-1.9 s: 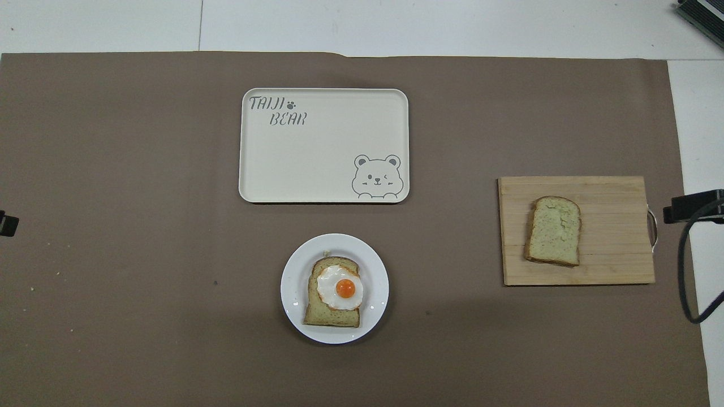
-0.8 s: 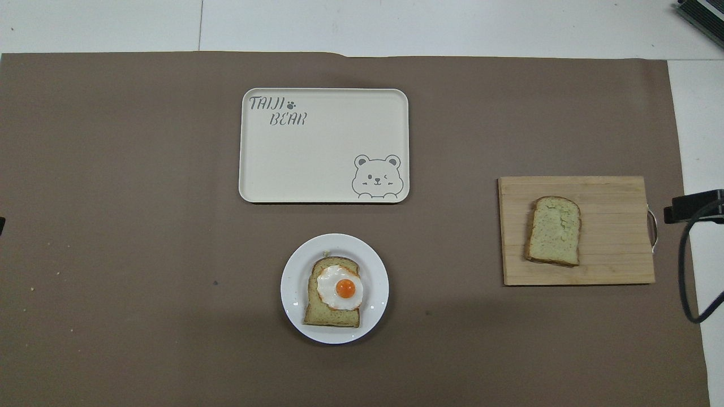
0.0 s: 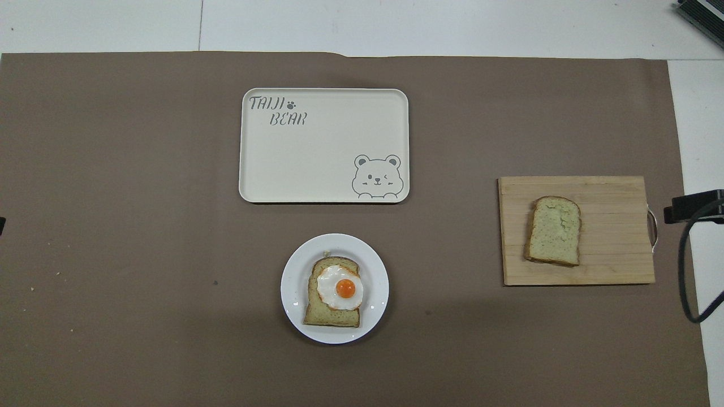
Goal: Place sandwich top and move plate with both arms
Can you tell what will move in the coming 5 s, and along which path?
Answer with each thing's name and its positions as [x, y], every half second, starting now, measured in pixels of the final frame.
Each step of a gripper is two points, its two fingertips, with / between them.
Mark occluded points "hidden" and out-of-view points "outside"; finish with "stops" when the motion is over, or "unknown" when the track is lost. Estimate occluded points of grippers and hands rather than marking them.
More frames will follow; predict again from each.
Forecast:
robot's right gripper: outside/[671, 213] outside/[671, 213] outside/[672, 213] outside/[669, 205] outside/[667, 194] [679, 186]/[626, 181] [636, 195]/[590, 189] [610, 212]/[569, 207] [598, 218]/[559, 212] [579, 217]/[562, 214] [576, 216]/[569, 215]

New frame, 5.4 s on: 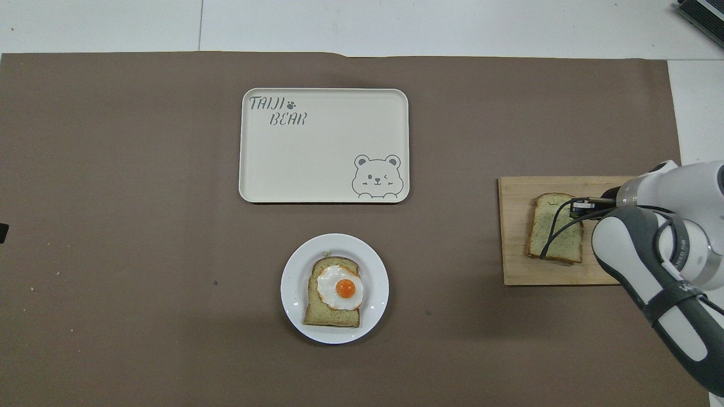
plain bread slice: [558, 228] [578, 227] [566, 238] [524, 252] [459, 264] [388, 275] [338, 287] [325, 288] [327, 284] [329, 280] [330, 277]
robot's right gripper: [578, 213]/[574, 212] [600, 207]/[596, 207] [589, 215]/[585, 216] [546, 228]/[542, 228] [479, 241]/[475, 241] [400, 252]/[395, 253] [349, 269]/[345, 269] [344, 266]/[339, 266] [346, 265]/[341, 265] [348, 259]/[344, 260] [361, 256]/[340, 257]

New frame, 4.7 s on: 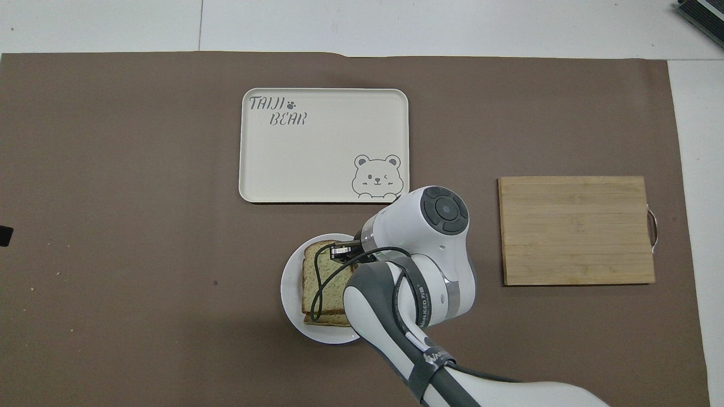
robot's left gripper: outside outside outside outside [26, 226]/outside [124, 231]/[82, 228] [173, 251]/[147, 250] [200, 264]/[186, 261] [226, 268]/[216, 267] [269, 266]/[258, 265] [286, 273]/[276, 270]
robot's right gripper: [349, 259]/[344, 259] [380, 245]/[345, 249] [425, 217]/[384, 223] [483, 223]/[436, 231] [542, 234]/[493, 237] [608, 237]/[557, 235] [645, 232]/[592, 231] [667, 213]/[609, 212] [689, 211]/[627, 210] outside/[686, 219] outside/[681, 223]

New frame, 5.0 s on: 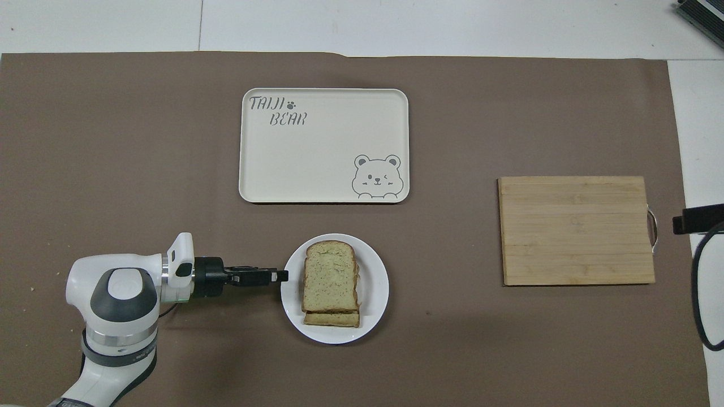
plain bread slice: [330, 277] [330, 277] [333, 279] [334, 279] [325, 262] [313, 213] [313, 158] [315, 116] [316, 115] [316, 124] [317, 130]
round white plate: [335, 288] [335, 288] [337, 290] [337, 291] [330, 273] [320, 225] [320, 170] [320, 127] [321, 125] [320, 134] [321, 140]
bread slice with egg: [333, 293] [333, 293] [336, 295] [336, 295] [329, 278] [319, 230] [319, 175] [320, 132] [321, 130] [320, 138] [321, 144]
robot's left gripper: [286, 273]/[276, 271] [292, 281]/[287, 280] [292, 283]/[292, 283] [293, 283]/[292, 283] [283, 273]/[283, 273] [271, 224]/[270, 224] [271, 172]/[271, 173] [273, 132]/[273, 133] [276, 131]/[276, 132] [276, 138]/[276, 138] [279, 143]/[276, 146]
robot's right gripper: outside/[681, 222] outside/[674, 221] outside/[669, 220] outside/[664, 226] outside/[665, 226] outside/[665, 226] outside/[665, 226] outside/[665, 226] outside/[659, 221] stops

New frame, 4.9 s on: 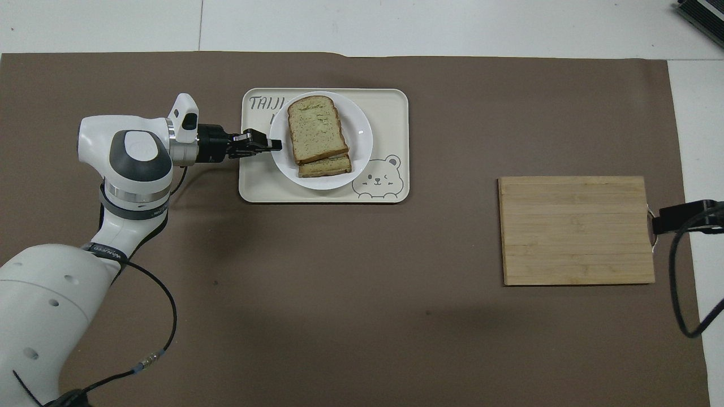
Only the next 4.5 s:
robot's left gripper: [279, 143]/[278, 144] [277, 136]/[261, 146] [259, 130]/[235, 138] [212, 123]/[175, 118] [135, 129]/[83, 111] [74, 169]/[13, 148] [25, 218]/outside [6, 227]/outside [22, 213]/outside [50, 217]/outside
robot's right gripper: outside/[659, 223] outside/[657, 204] stops

